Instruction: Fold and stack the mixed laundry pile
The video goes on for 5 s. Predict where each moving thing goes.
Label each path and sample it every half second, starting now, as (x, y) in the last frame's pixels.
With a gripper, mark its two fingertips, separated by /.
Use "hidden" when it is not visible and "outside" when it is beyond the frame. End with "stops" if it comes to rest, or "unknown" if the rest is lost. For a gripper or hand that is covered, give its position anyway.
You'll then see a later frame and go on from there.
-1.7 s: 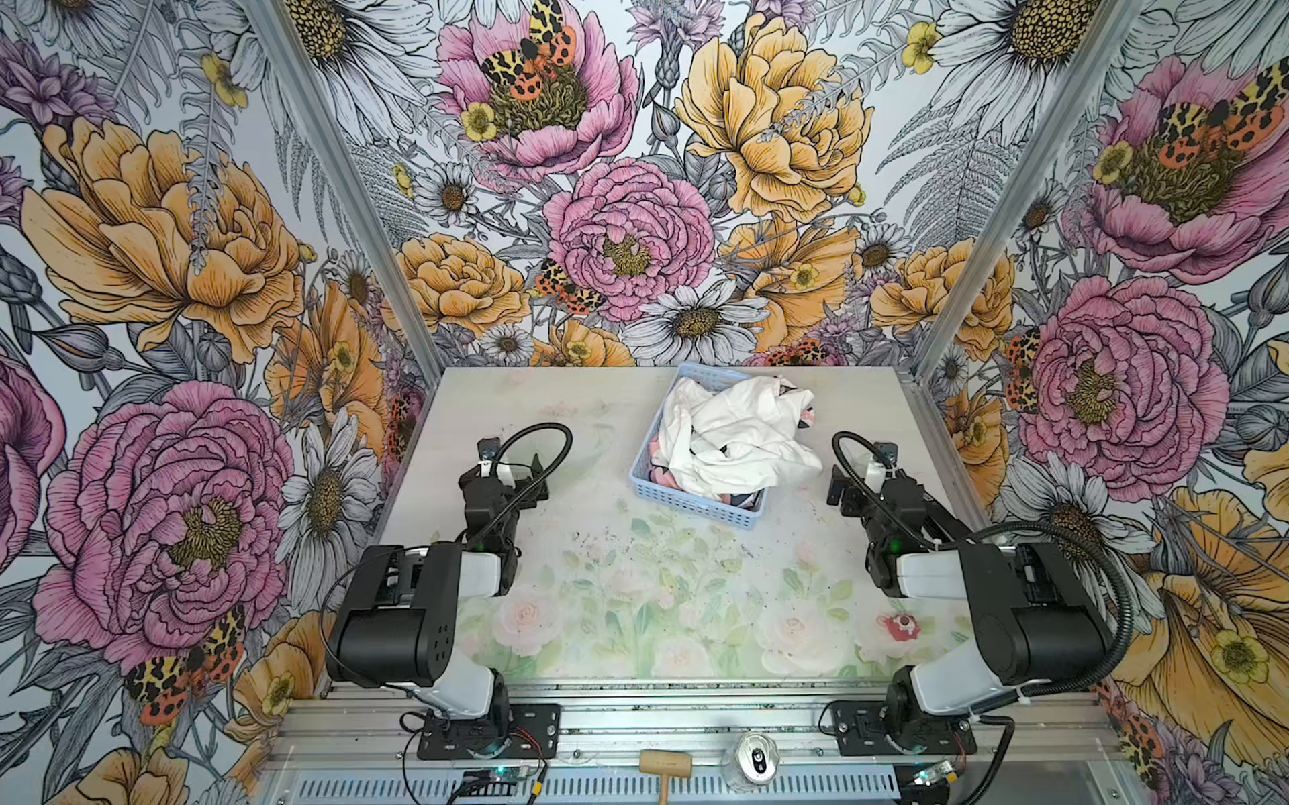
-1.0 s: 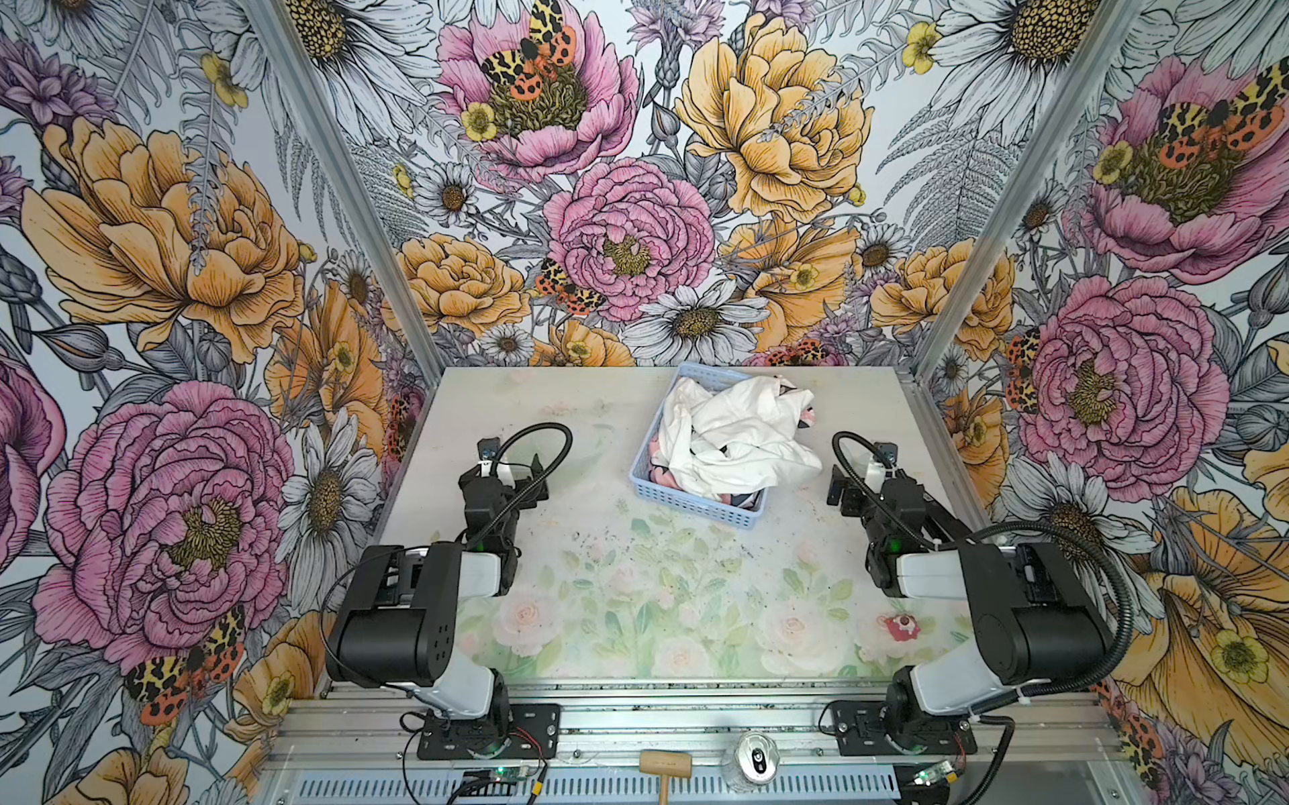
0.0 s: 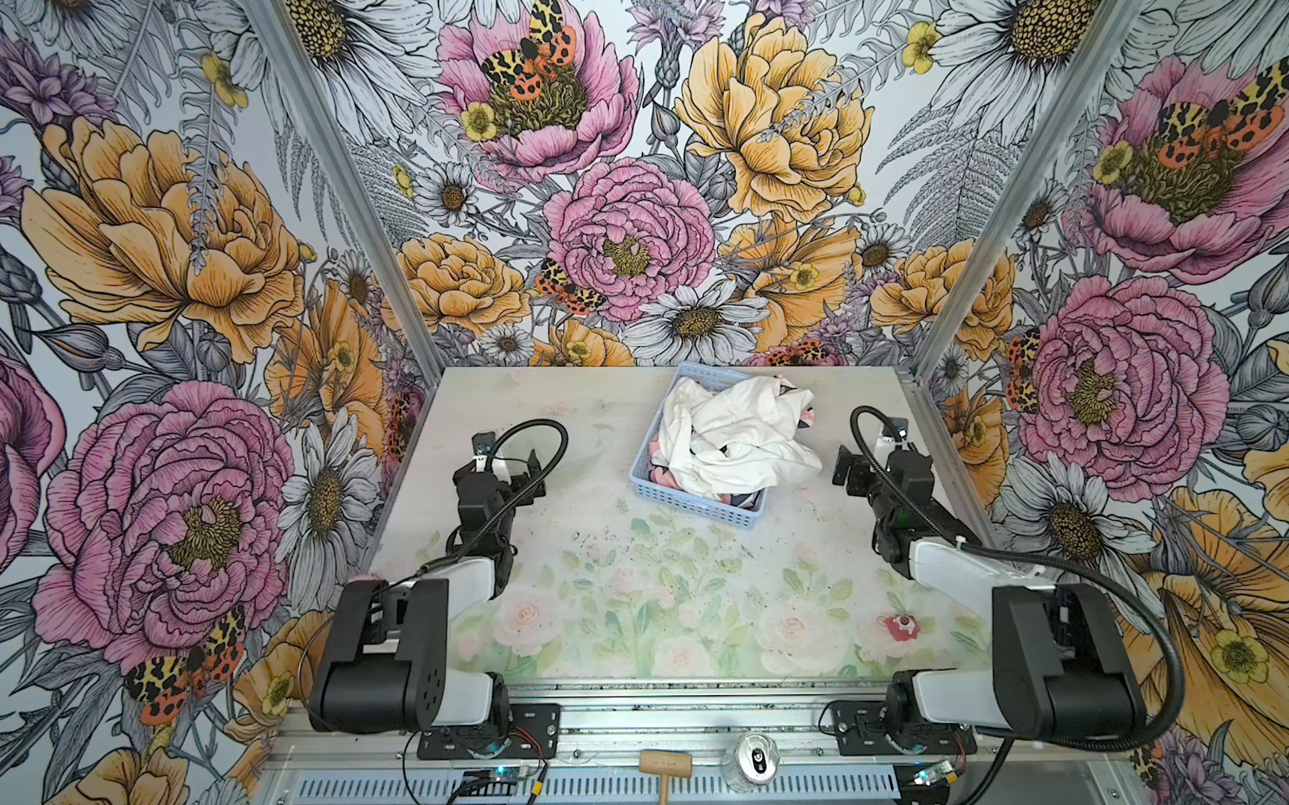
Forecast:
light blue laundry basket: (711, 447) (711, 447) (722, 447) (739, 452) (745, 455) (744, 454) (806, 435) (843, 416) (854, 408) stops
white printed T-shirt: (735, 433) (735, 433) (738, 434) (745, 437) (754, 438) (760, 435) (827, 413) (866, 392) (877, 384) stops
pink patterned garment: (715, 445) (715, 445) (725, 444) (742, 448) (749, 451) (748, 450) hidden (852, 409) (858, 404) stops
robot's left gripper: (483, 459)/(534, 454) (519, 449)/(570, 444) (536, 466)/(584, 459) (540, 469)/(587, 461) (558, 478)/(603, 470) (560, 488)/(604, 480) (563, 491)/(606, 483) stops
robot's right gripper: (842, 450)/(894, 455) (767, 484)/(805, 487) (764, 493)/(788, 497) (816, 476)/(840, 479) (698, 500)/(721, 495) (701, 504)/(702, 504) (761, 478)/(763, 478) (810, 451)/(813, 450) (820, 443)/(822, 443) (821, 438)/(842, 436) (846, 380)/(879, 383)

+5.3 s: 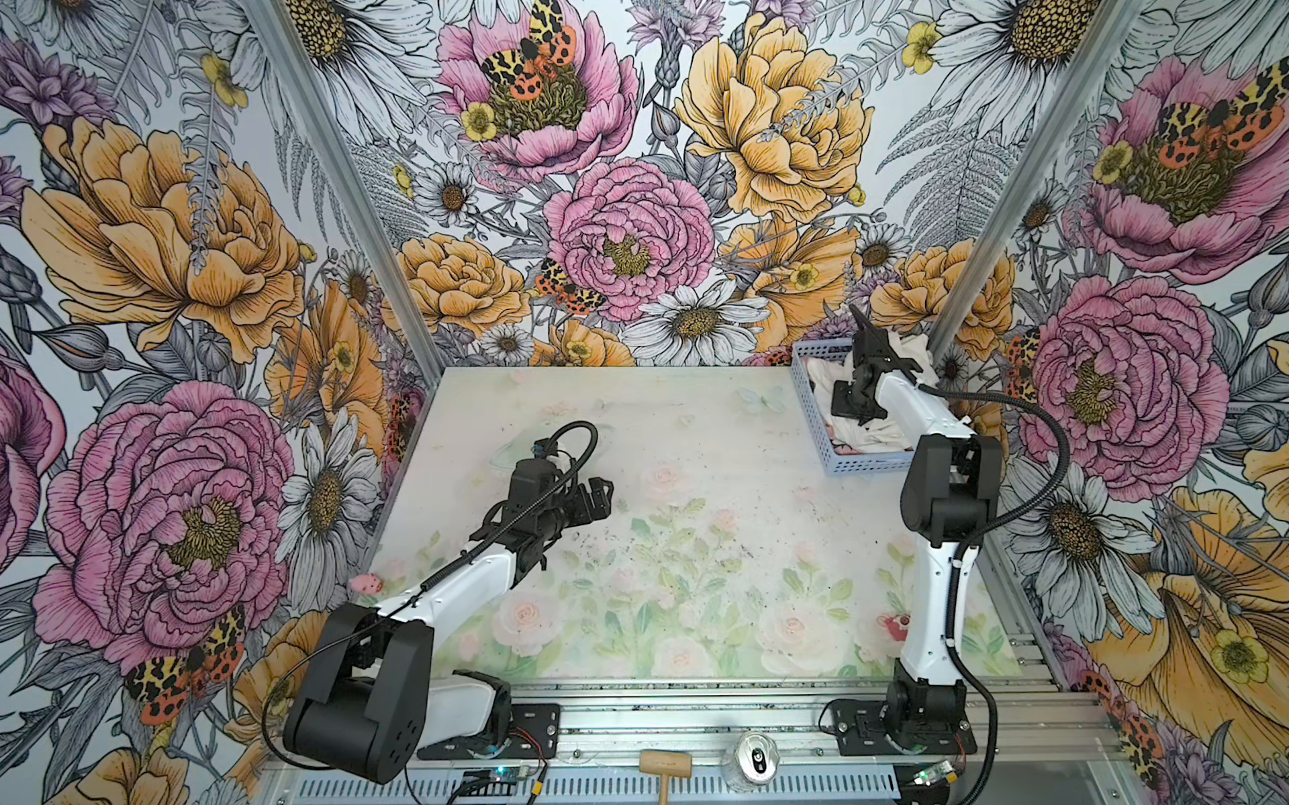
white printed T-shirt: (876, 392) (872, 361) (819, 338) (725, 389) (653, 444) (685, 490) (685, 497) (685, 499) (685, 499) (692, 484) (718, 477)
robot's left gripper: (569, 495)/(612, 487) (567, 489)/(610, 481) (557, 484)/(602, 475) (513, 484)/(562, 468) (462, 504)/(513, 477) (494, 508)/(543, 487) (518, 510)/(566, 492) (522, 509)/(570, 492) (527, 509)/(574, 493) (571, 516)/(618, 509) (601, 532)/(648, 529)
robot's right gripper: (849, 410)/(850, 410) (882, 308)/(884, 309) (834, 212)/(836, 212) (747, 171)/(747, 171) (703, 249)/(703, 249) (807, 411)/(819, 417) (742, 488)/(770, 493) (707, 521)/(737, 521) (718, 490)/(719, 490) (723, 418)/(724, 418) (785, 369)/(786, 369)

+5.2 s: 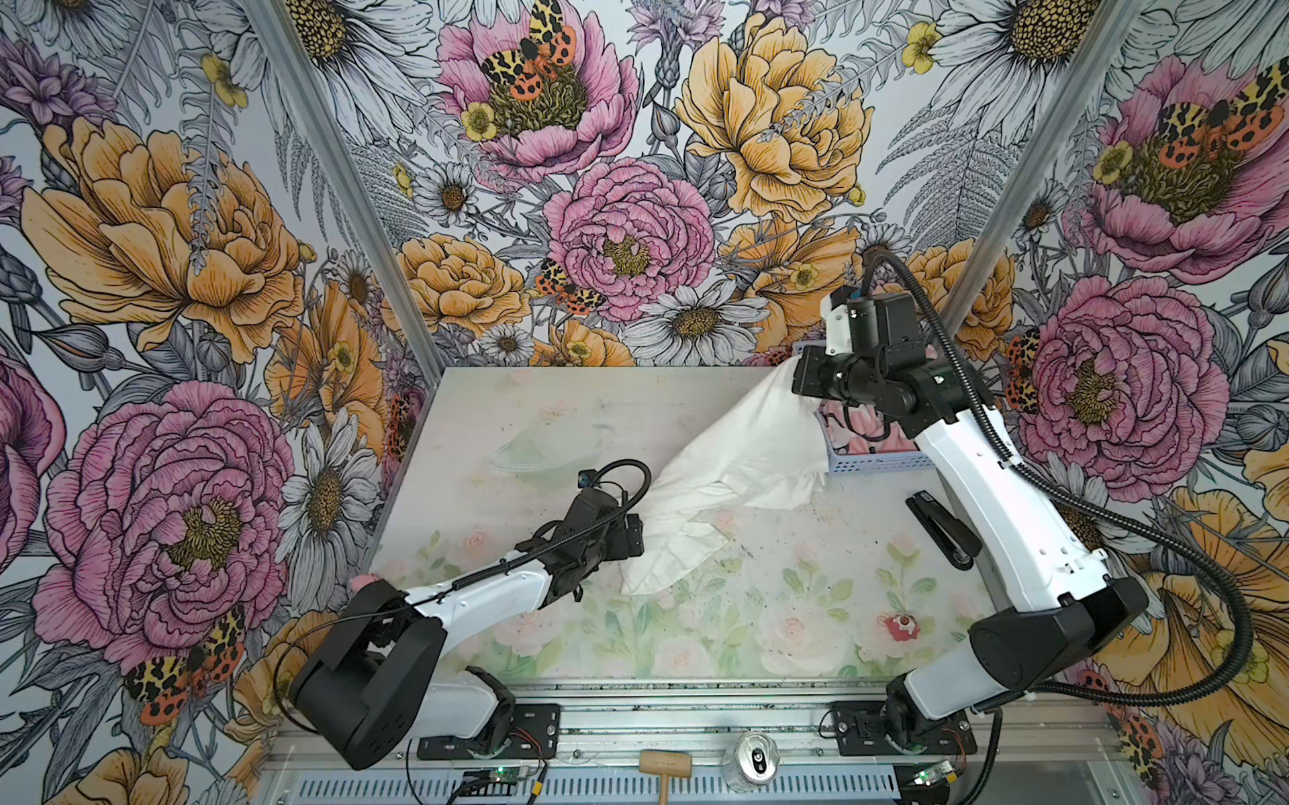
white printed T-shirt: (727, 475) (738, 473) (737, 472) (732, 446) (729, 431) (728, 502) (725, 503) (725, 503) (712, 461) (690, 393) (687, 425)
robot's left gripper: (594, 530)/(641, 525) (606, 513)/(634, 510) (647, 512)/(647, 512) (576, 446)/(577, 446) (511, 459)/(522, 457) (516, 514)/(561, 497) (589, 450)/(621, 445) (606, 445)/(624, 443) (606, 439)/(607, 439) (527, 310)/(527, 310) (510, 433)/(511, 433)
robot's right gripper: (797, 367)/(798, 368) (812, 363)/(813, 363) (811, 360)/(813, 360) (815, 340)/(816, 340) (852, 343)/(853, 344) (835, 380)/(836, 381) (826, 395)/(827, 395) (820, 395)/(821, 396) (820, 384)/(821, 385) (843, 283)/(844, 283) (843, 354)/(844, 355)

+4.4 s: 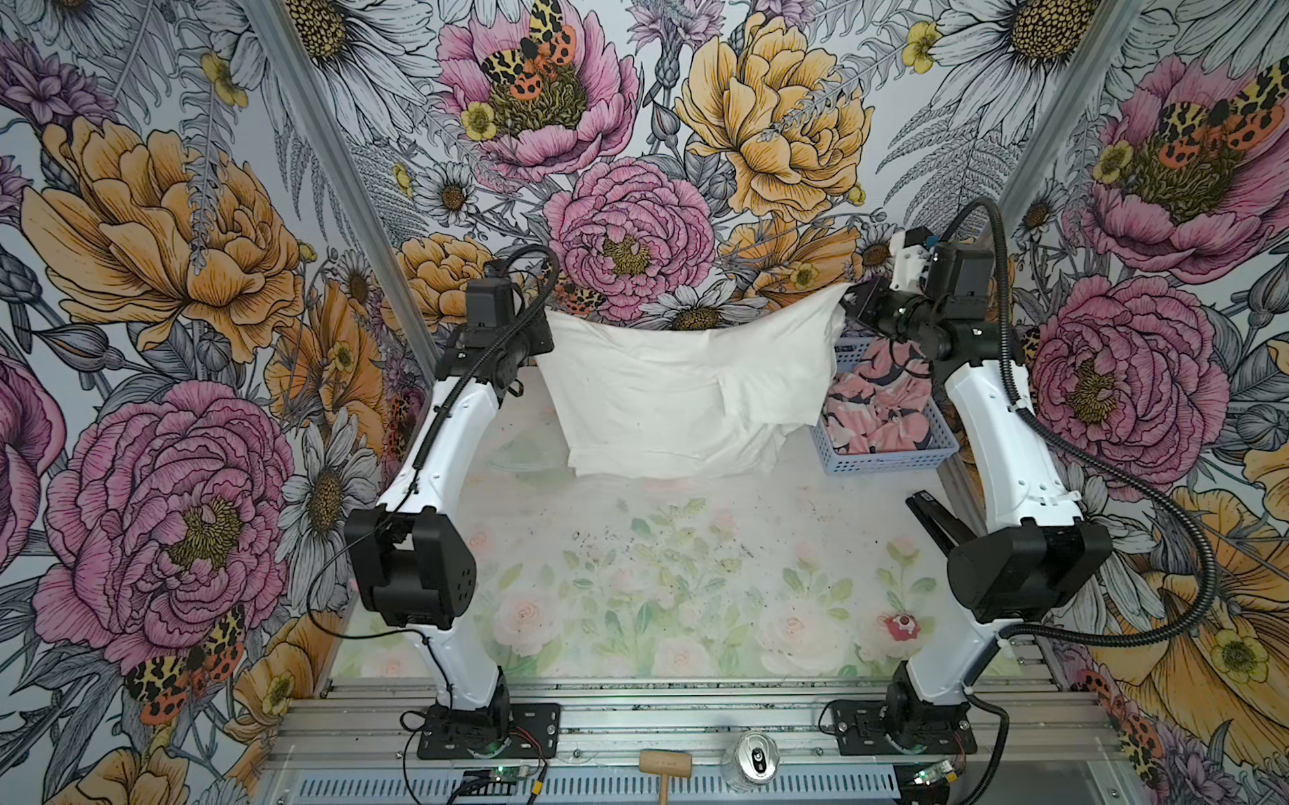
white printed T-shirt: (691, 388) (688, 421) (685, 453) (683, 473) (683, 474) (683, 477) (683, 477) (683, 484) (686, 506) stops
robot's left gripper: (537, 324)/(537, 324) (510, 408)/(511, 408) (512, 486)/(513, 486) (492, 502)/(492, 502) (492, 504)/(493, 504) (497, 510)/(498, 510) (499, 514)/(499, 514) (501, 521)/(502, 521) (490, 557)/(527, 537) (526, 610)/(542, 598) (525, 632)/(543, 617)
robot's right gripper: (841, 294)/(842, 295) (842, 335)/(842, 335) (816, 435)/(817, 436) (759, 420)/(769, 425) (791, 482)/(811, 489) (792, 526)/(812, 531) (799, 532)/(810, 535) (818, 530)/(819, 530) (873, 544)/(874, 544) (875, 537)/(876, 538) (873, 533)/(874, 533)

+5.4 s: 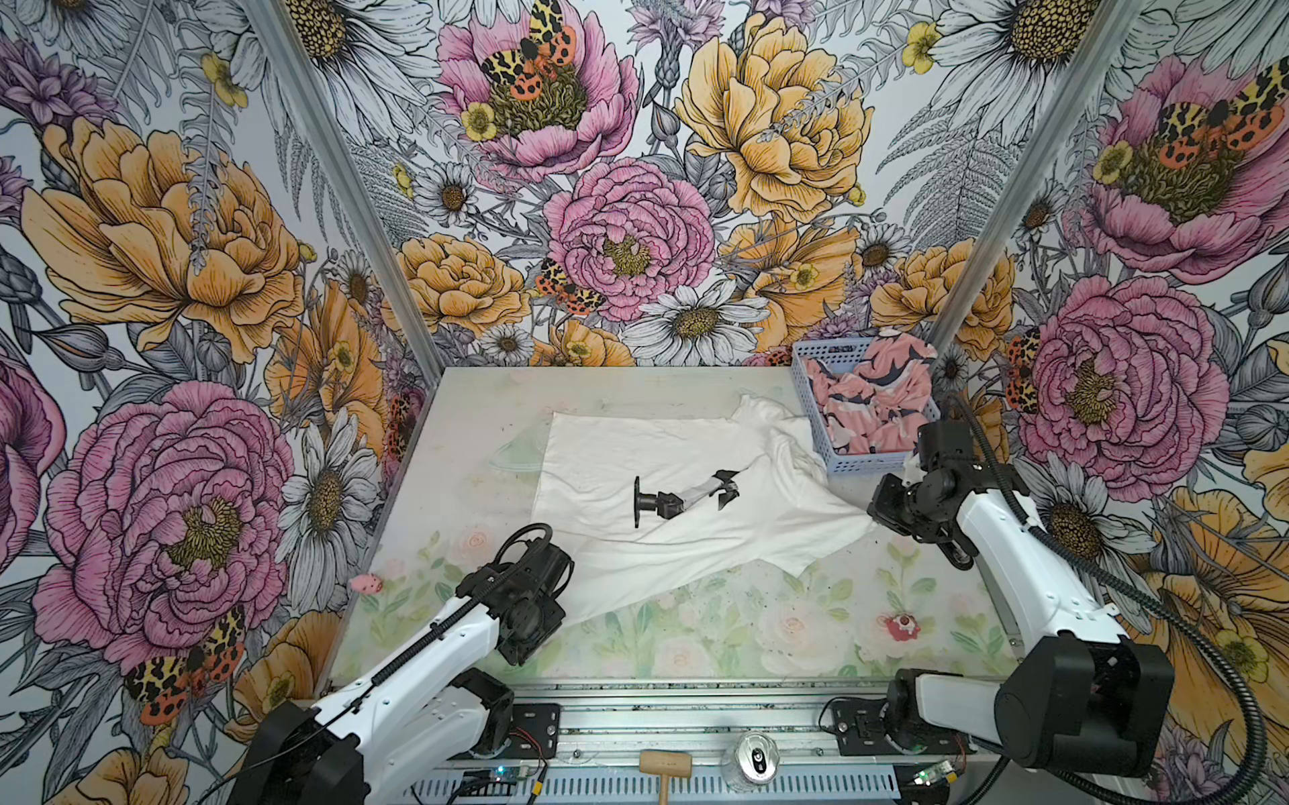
white printed T-shirt: (689, 507) (690, 504) (694, 478) (703, 427) (652, 381) (637, 332) (648, 235) (648, 370) (644, 455) (644, 479) (644, 502)
robot's left gripper: (530, 640)/(545, 626) (544, 633)/(545, 633) (517, 525)/(518, 525) (460, 390)/(460, 390) (377, 273)/(378, 272) (415, 220)/(416, 219) (384, 132)/(384, 132) (409, 340)/(409, 339) (458, 467)/(458, 466) (452, 544)/(453, 543) (432, 569)/(433, 568)
robot's right gripper: (878, 517)/(878, 517) (879, 513)/(880, 514) (883, 459)/(884, 459) (903, 343)/(904, 343) (929, 208)/(930, 208) (870, 174)/(871, 174) (943, 106)/(943, 106) (856, 272)/(857, 272) (821, 442)/(821, 442) (832, 502)/(832, 502) (848, 546)/(848, 546)

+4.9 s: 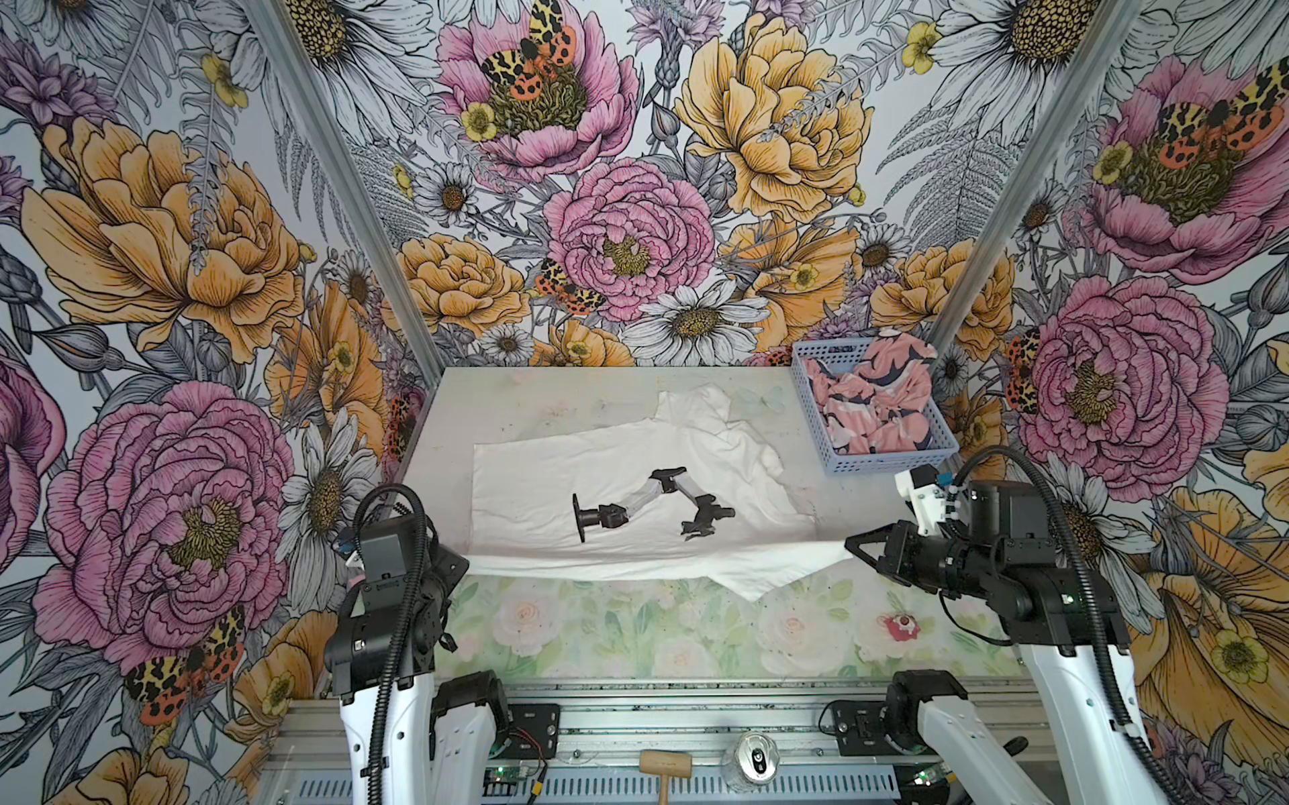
robot's left gripper: (434, 567)/(434, 566) (450, 584)/(450, 583) (463, 574)/(463, 573) (469, 559)/(469, 559) (468, 552)/(469, 552) (468, 551)/(468, 550) (456, 562)/(474, 543) (458, 565)/(486, 535) (486, 599)/(508, 575) (490, 610)/(511, 590) (491, 609)/(511, 590)
robot's right gripper: (848, 542)/(848, 542) (825, 538)/(826, 538) (818, 494)/(819, 494) (811, 488)/(812, 488) (804, 480)/(805, 481) (798, 475)/(799, 475) (782, 469)/(790, 471) (792, 490)/(812, 496) (813, 545)/(827, 550) (822, 546)/(823, 546) (837, 539)/(838, 540)

